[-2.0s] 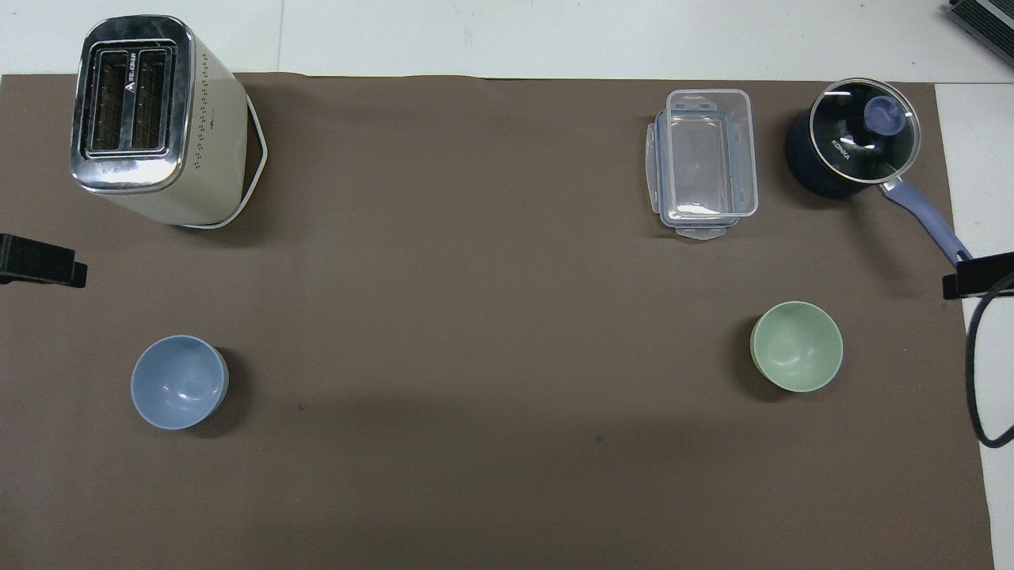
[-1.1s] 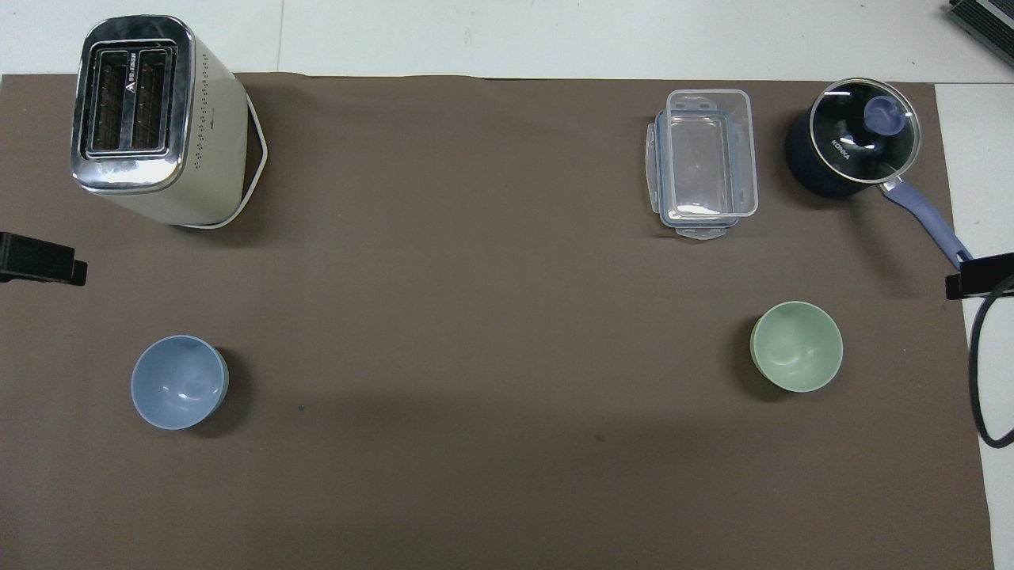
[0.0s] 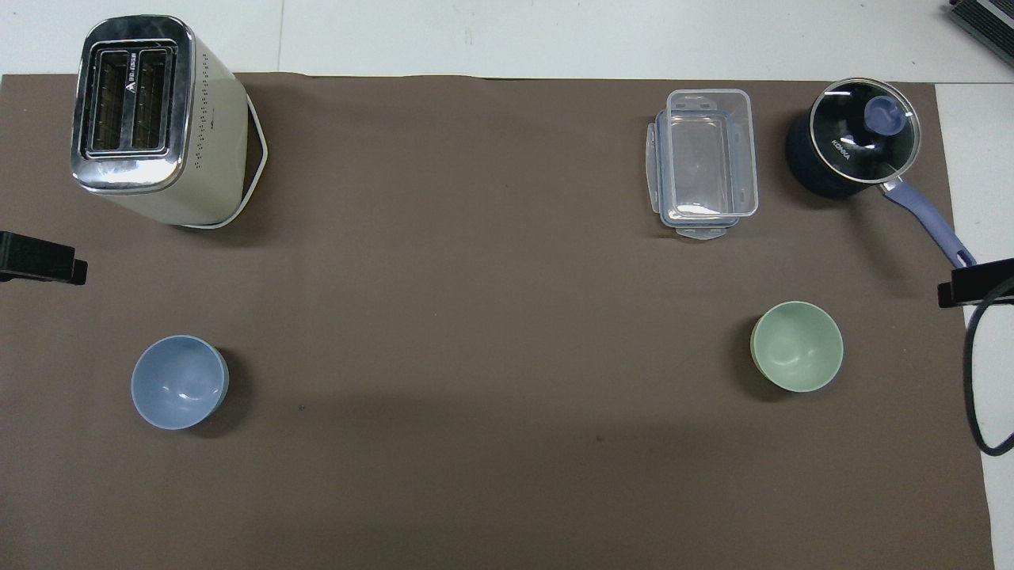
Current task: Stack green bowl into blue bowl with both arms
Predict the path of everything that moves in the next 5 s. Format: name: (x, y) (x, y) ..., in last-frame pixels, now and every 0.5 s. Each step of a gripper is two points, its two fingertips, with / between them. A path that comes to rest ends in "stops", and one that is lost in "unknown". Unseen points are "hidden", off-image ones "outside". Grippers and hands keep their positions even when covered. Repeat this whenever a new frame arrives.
robot's left gripper: (73, 271)/outside (74, 273)/outside (75, 274)/outside (47, 290)/outside (59, 309)/outside (105, 324)/(43, 320) (131, 331)/(76, 329) (149, 331)/(96, 329) (155, 369)/(111, 364) (159, 381)/(129, 377) (147, 383)/(145, 383)

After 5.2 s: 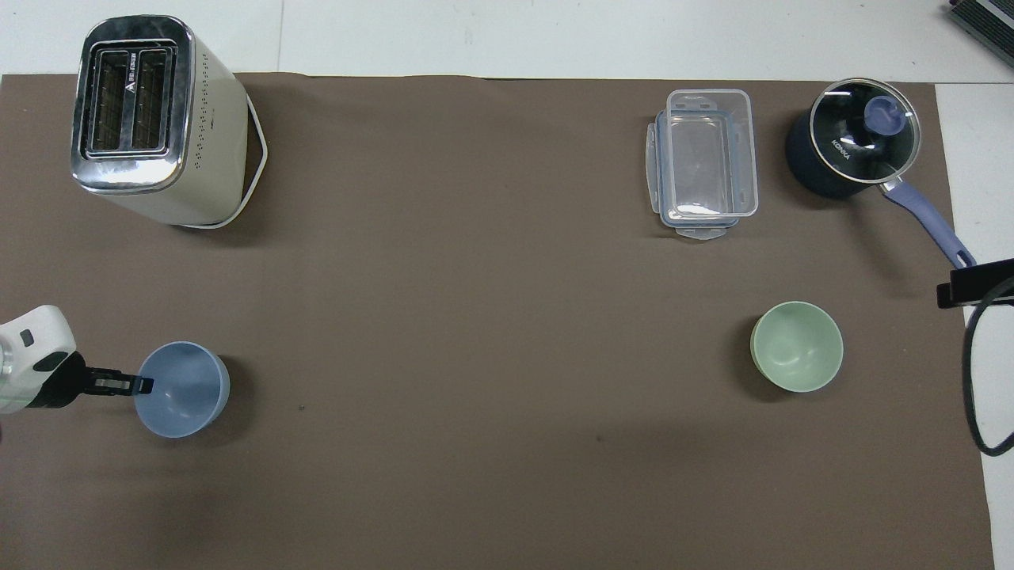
blue bowl: (181, 389) (227, 380) (374, 371) (474, 384) (488, 384) stops
green bowl: (797, 347) (797, 347) (797, 347) (797, 347) (797, 347) (797, 347) (797, 347) (804, 336) (816, 319) (814, 298) (695, 304)
robot's left gripper: (147, 383)/(144, 383) (188, 374)/(186, 374) (336, 368)/(334, 368) (447, 381)/(444, 381) (448, 383)/(444, 384) (461, 380)/(420, 381) (357, 343)/(290, 336) (190, 272)/(106, 266) (80, 259)/outside stops
robot's right gripper: outside/(944, 296) outside/(945, 296) outside/(969, 303) (993, 296)/(913, 297) (905, 302)/(842, 305) (871, 316)/(814, 321) (862, 326)/(808, 330) (834, 331)/(822, 333) (850, 313)/(846, 314) (866, 288)/(863, 289) (741, 296)/(737, 296)

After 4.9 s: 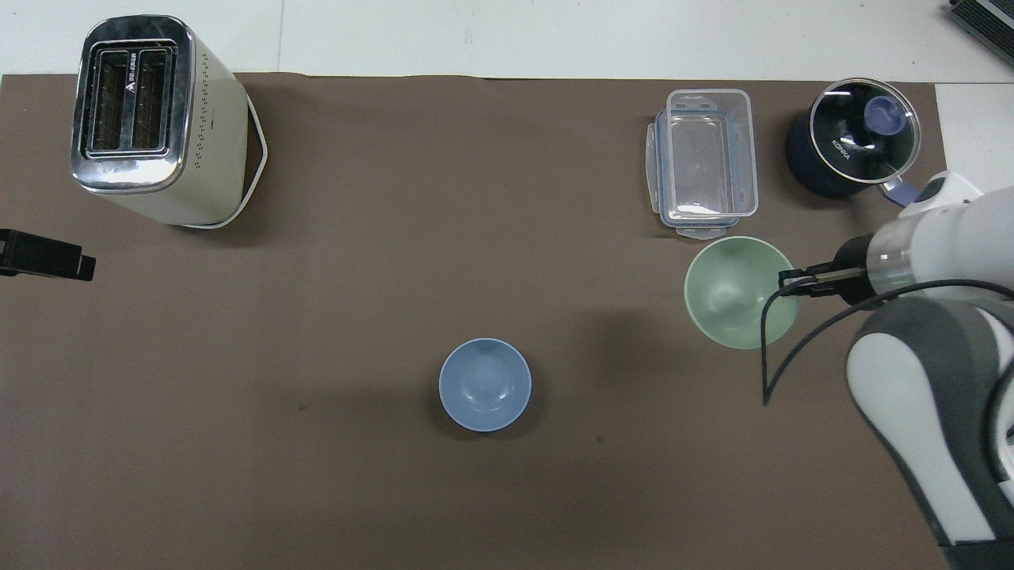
green bowl: (741, 293) (571, 332) (486, 362) (483, 376) (483, 381) stops
robot's right gripper: (790, 287)/(786, 288) (626, 332)/(622, 332) (537, 361)/(534, 361) (532, 375)/(529, 376) (533, 382)/(530, 382) (526, 378)/(523, 378) (526, 378)/(523, 378) (541, 372)/(513, 373) (607, 330)/(546, 327) (719, 289)/(650, 273) (782, 277)/(702, 257)

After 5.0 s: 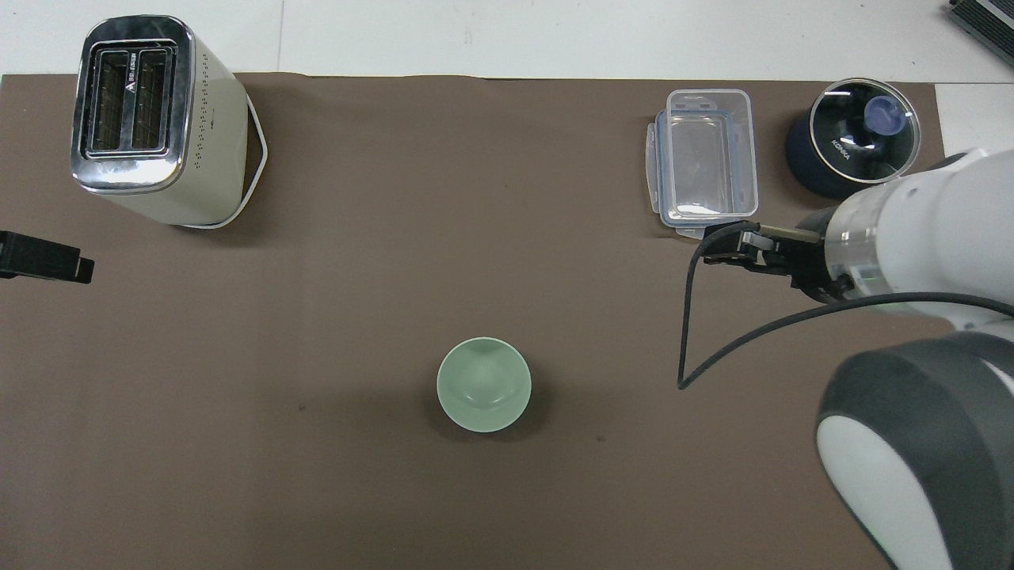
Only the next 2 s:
robot's right gripper: (783, 277)/(703, 256) (940, 278)/(852, 239) outside/(994, 276) outside/(968, 288) outside/(938, 301)

